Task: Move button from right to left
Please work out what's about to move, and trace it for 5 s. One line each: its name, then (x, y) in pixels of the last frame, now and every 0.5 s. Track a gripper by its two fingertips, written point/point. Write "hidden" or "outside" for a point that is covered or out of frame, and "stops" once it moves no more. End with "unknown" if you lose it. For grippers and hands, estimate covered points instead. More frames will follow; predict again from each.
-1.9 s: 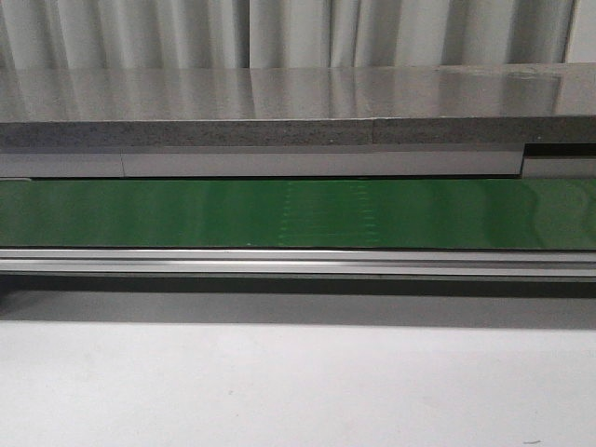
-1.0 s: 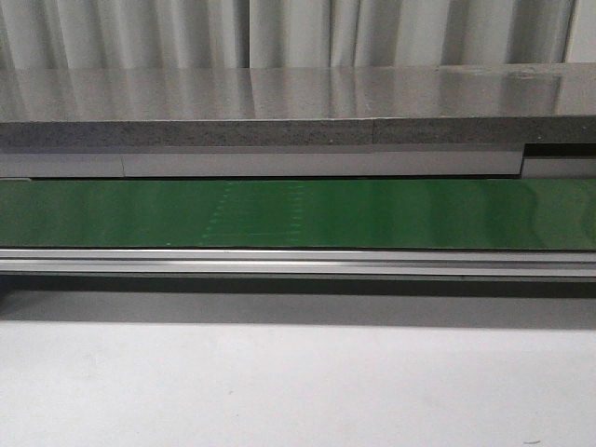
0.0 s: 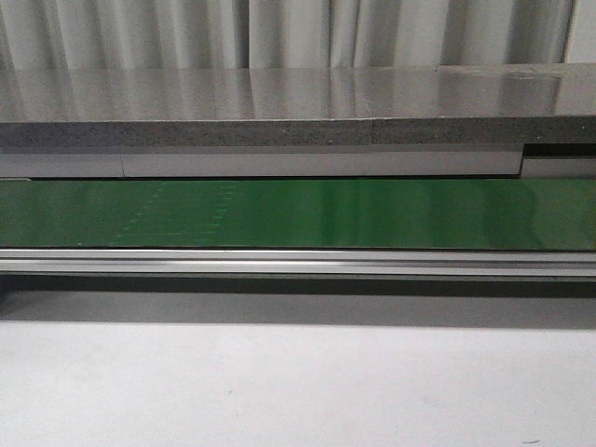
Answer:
black push button with yellow cap: hidden hidden hidden (525, 197) (479, 197) (434, 197) (394, 197) (356, 197) (317, 197) (278, 197) (235, 197)

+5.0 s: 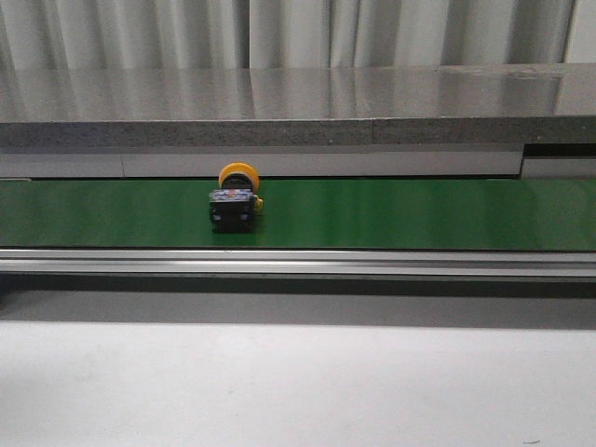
black push button with yellow cap: (235, 197) (195, 197) (155, 197) (125, 197) (109, 196) (21, 121) hidden hidden hidden hidden hidden
black gripper: outside outside (30, 168)/(137, 156) (51, 203)/(143, 199) (71, 216)/(126, 213) outside outside outside outside outside outside

